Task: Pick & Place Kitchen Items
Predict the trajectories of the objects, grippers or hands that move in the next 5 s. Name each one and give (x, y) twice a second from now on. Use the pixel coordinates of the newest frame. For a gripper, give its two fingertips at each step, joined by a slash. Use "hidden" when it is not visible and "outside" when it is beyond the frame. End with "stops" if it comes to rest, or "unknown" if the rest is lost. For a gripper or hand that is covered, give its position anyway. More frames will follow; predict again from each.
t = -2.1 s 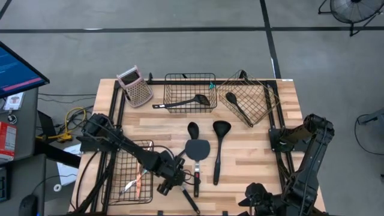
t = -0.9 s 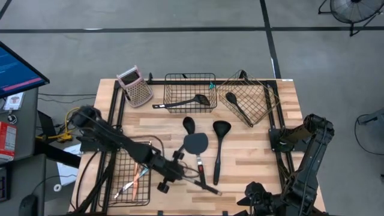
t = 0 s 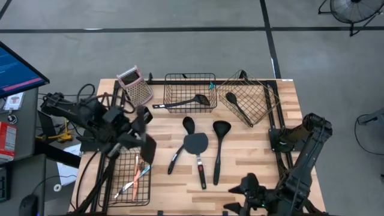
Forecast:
narrow black spatula with metal neck: (145, 137) (158, 143) (174, 99) (175, 92) (176, 86) (182, 85) (194, 85) (200, 84) (199, 85) (197, 86) (194, 86)
robot's left gripper: (150, 141)/(148, 143) (161, 143)/(160, 145) (175, 104)/(175, 106) (178, 91)/(178, 92) (180, 84)/(180, 85) (180, 77)/(182, 82) (176, 72)/(180, 79) (157, 64)/(160, 69) stops
robot's right gripper: (223, 205)/(228, 190) (187, 164)/(193, 148) (177, 114)/(188, 100) (175, 78)/(186, 66) (177, 61)/(178, 60) (181, 57)/(182, 56) (188, 56)/(189, 55) (187, 63)/(188, 62) (186, 65)/(187, 64) (183, 67)/(185, 65) (180, 68)/(187, 62)

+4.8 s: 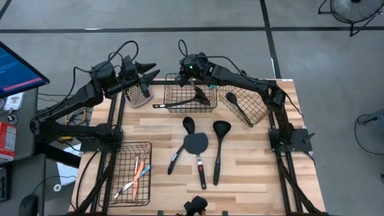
narrow black spatula with metal neck: (196, 86) (193, 86) (185, 89) (180, 91) stops
black serving spoon: (182, 145) (182, 145) (182, 145) (182, 145) (182, 145) (182, 145) (182, 145) (182, 144) (182, 143) (183, 139) (182, 118)
robot's left gripper: (156, 65)/(159, 70) (156, 65)/(160, 70) (156, 65)/(160, 70) (157, 68)/(160, 73) (174, 93)/(176, 100) (185, 124)/(188, 132) (182, 141)/(187, 148) (178, 143)/(183, 149) (177, 148)/(180, 151) (181, 149)/(181, 149) (183, 132)/(183, 132)
robot's right gripper: (181, 68)/(186, 63) (177, 72)/(185, 64) (174, 75)/(183, 64) (178, 73)/(186, 63) (212, 90)/(222, 80) (218, 120)/(229, 108) (224, 143)/(232, 129) (226, 149)/(234, 134) (226, 147)/(233, 134) (227, 149)/(233, 136) (225, 136)/(233, 123)

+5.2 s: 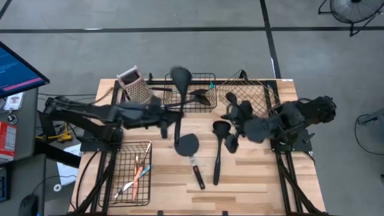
black serving spoon: (181, 100) (172, 89) (166, 80) (166, 80) (161, 78) (196, 61) (216, 77) (231, 89) (241, 100) (244, 101) (245, 101)
robot's left gripper: (184, 115)/(184, 115) (177, 98)/(177, 99) (176, 97)/(176, 98) (176, 98)/(176, 99) (176, 98)/(176, 100) (177, 100)/(178, 108) (176, 100)/(177, 105) stops
robot's right gripper: (214, 132)/(221, 118) (186, 122)/(191, 108) (173, 122)/(176, 108) (168, 122)/(171, 113) (169, 119)/(170, 116) (196, 98)/(198, 96) (237, 99)/(239, 96) (253, 107)/(255, 105) (262, 115)/(265, 113) (264, 115)/(267, 113) (264, 115)/(268, 113)

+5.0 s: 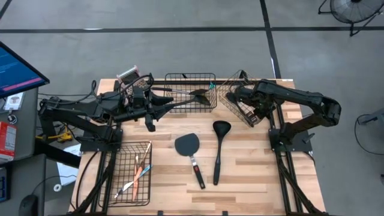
black ladle: (220, 148) (220, 148) (220, 148) (220, 148) (219, 149) (218, 150) (215, 144) (211, 137) (208, 132) (205, 127) (207, 113)
robot's left gripper: (173, 100)/(174, 105) (173, 100)/(174, 105) (172, 103)/(173, 108) (163, 103)/(163, 108) (157, 100)/(157, 104) (143, 94)/(142, 98) (136, 93)/(134, 97) (137, 94)/(135, 98) (141, 96)/(140, 101) (145, 98)/(145, 102) (148, 103)/(148, 104)
robot's right gripper: (264, 115)/(268, 113) (260, 114)/(265, 111) (247, 116)/(256, 111) (229, 151)/(238, 147) (214, 162)/(223, 159) (218, 160)/(221, 160) (216, 155)/(219, 154) (209, 143)/(211, 142) (207, 148)/(206, 146) (206, 146)/(205, 143) (201, 120)/(201, 119)

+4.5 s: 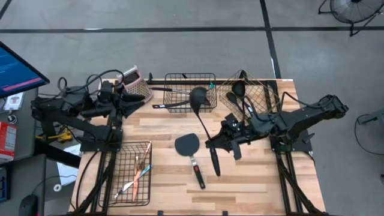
black ladle: (205, 127) (207, 113) (208, 99) (211, 92) (225, 94) (243, 101) (256, 103) (257, 104) (258, 105) (257, 107) (256, 108)
robot's left gripper: (145, 98)/(145, 102) (148, 103)/(148, 104) (136, 104)/(136, 104) (134, 103)/(134, 103) (140, 114)/(140, 115) (143, 117)/(143, 117) (147, 121)/(147, 121) (148, 124)/(148, 124) stops
robot's right gripper: (206, 146)/(205, 143) (201, 120)/(201, 119) (204, 112)/(205, 111) (209, 104)/(210, 104) (222, 104)/(224, 103) (243, 111)/(246, 111) (256, 110)/(259, 110) (258, 110)/(261, 110) (257, 112)/(260, 111) (258, 111)/(262, 110) (256, 108)/(262, 107)

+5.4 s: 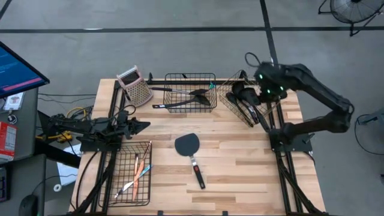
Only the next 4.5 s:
wide black turner with red-marked handle: (191, 157) (191, 157) (191, 157) (191, 157) (192, 157) (193, 157) (189, 140) (192, 136) (188, 122) (190, 93)
robot's right gripper: (252, 104)/(260, 102) (237, 143)/(245, 139) (212, 175)/(220, 171) (201, 176)/(209, 171) (195, 173)/(201, 167) (201, 171)/(204, 168) (198, 157)/(201, 154) (196, 147)/(197, 143) (194, 152)/(193, 147) (190, 103)/(193, 101)

